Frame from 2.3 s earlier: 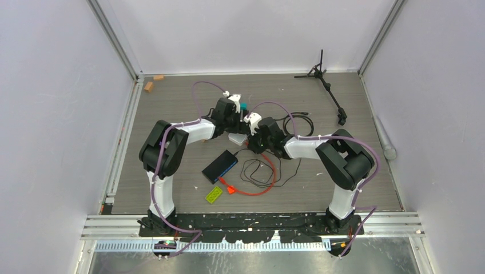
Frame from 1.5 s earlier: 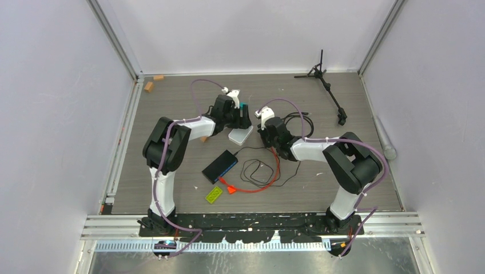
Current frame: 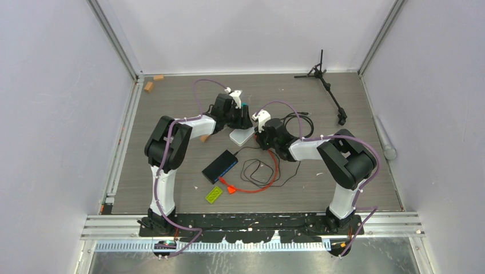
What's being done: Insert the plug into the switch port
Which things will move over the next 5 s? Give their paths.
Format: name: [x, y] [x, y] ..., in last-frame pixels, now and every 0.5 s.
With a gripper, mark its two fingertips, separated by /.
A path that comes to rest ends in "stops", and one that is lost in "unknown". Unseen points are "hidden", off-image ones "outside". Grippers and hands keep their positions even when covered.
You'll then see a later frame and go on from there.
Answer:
robot's right gripper: [258, 140]/[259, 139] [257, 139]/[259, 138] [257, 139]/[259, 138] [257, 138]/[259, 137] [258, 138]/[260, 137] [257, 138]/[258, 136] [255, 142]/[256, 141] [257, 142]/[258, 141] [263, 140]/[265, 139] [261, 142]/[263, 141] [267, 142]/[268, 142]

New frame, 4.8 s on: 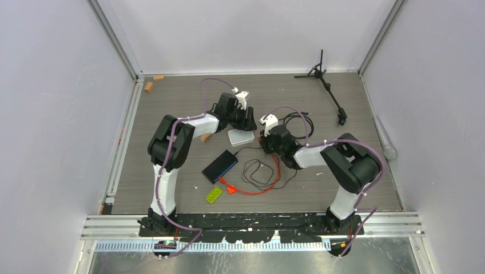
robot's left gripper: [248, 126]/[257, 128] [239, 125]/[252, 128] [234, 127]/[246, 129] [236, 128]/[247, 130] [238, 125]/[250, 127] [240, 124]/[251, 126] stops
robot's right gripper: [262, 142]/[263, 141] [259, 148]/[261, 147] [254, 148]/[256, 147] [251, 142]/[253, 141] [256, 146]/[258, 145] [258, 141]/[259, 140] stops

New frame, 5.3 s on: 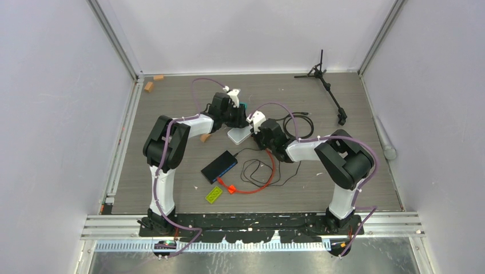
white network switch: [239, 134] [242, 136] [246, 139] [247, 146] [247, 150] [246, 149] [246, 148] [246, 147] [246, 140] [246, 129] [247, 129]
red ethernet cable: [255, 173] [257, 174] [258, 177] [257, 185] [256, 190] [255, 189] [255, 188] [256, 185] [257, 179] [258, 173] [258, 173]
robot's left gripper: [242, 123]/[249, 124] [242, 123]/[249, 124] [250, 130]/[256, 132] [252, 141]/[259, 143] [253, 142]/[259, 144] [252, 140]/[258, 142] [252, 139]/[258, 142] [252, 136]/[258, 139] [231, 133]/[244, 135] [216, 136]/[232, 137] [220, 135]/[235, 136]
robot's right gripper: [256, 138]/[257, 137] [255, 138]/[257, 137] [262, 145]/[264, 144] [263, 159]/[265, 158] [263, 159]/[264, 158] [260, 156]/[262, 155] [260, 153]/[261, 152] [261, 149]/[262, 148] [259, 134]/[264, 131] [277, 120]/[289, 118] [277, 126]/[289, 123]

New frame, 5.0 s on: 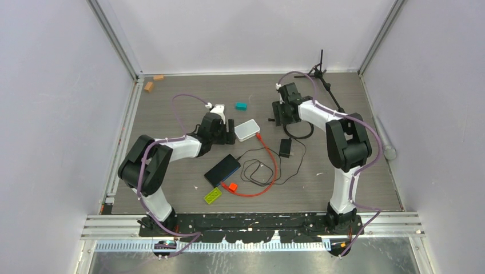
coiled black cable: [296, 124] [296, 124] [296, 124] [297, 127] [300, 133] [306, 137] [306, 136] [318, 135] [330, 133] [337, 135] [310, 163]
robot's right gripper: [278, 124]/[289, 122] [275, 119]/[283, 112] [273, 122]/[279, 114] [273, 118]/[274, 117] [293, 116]/[293, 116] [322, 105]/[322, 105] [307, 115]/[319, 114] [301, 118]/[310, 116] [311, 116]/[311, 116] [343, 96]/[344, 96] [322, 121]/[323, 121]

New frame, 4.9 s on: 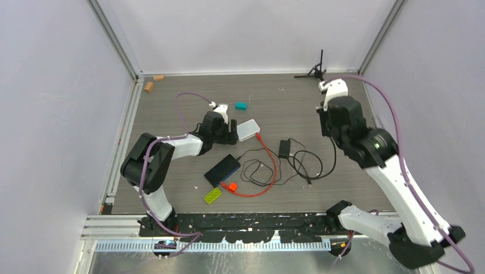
coiled black cable: [313, 160] [292, 180] [290, 178] [288, 179] [286, 180] [285, 181] [285, 181] [285, 181] [285, 182] [284, 187] [284, 187]
robot's left gripper: [224, 135]/[238, 137] [233, 136]/[245, 138] [249, 131]/[257, 136] [257, 139]/[264, 144] [259, 140]/[265, 146] [260, 140]/[265, 146] [259, 140]/[264, 147] [256, 139]/[261, 145] stops
robot's right gripper: [325, 118]/[326, 118] [281, 149]/[282, 149] [269, 147]/[269, 147] [255, 159]/[255, 159] [249, 164]/[249, 164] [250, 163]/[250, 162] [251, 161]/[251, 161] [255, 158]/[255, 157] [263, 157]/[263, 157] [255, 171]/[255, 171] [260, 166]/[260, 165]

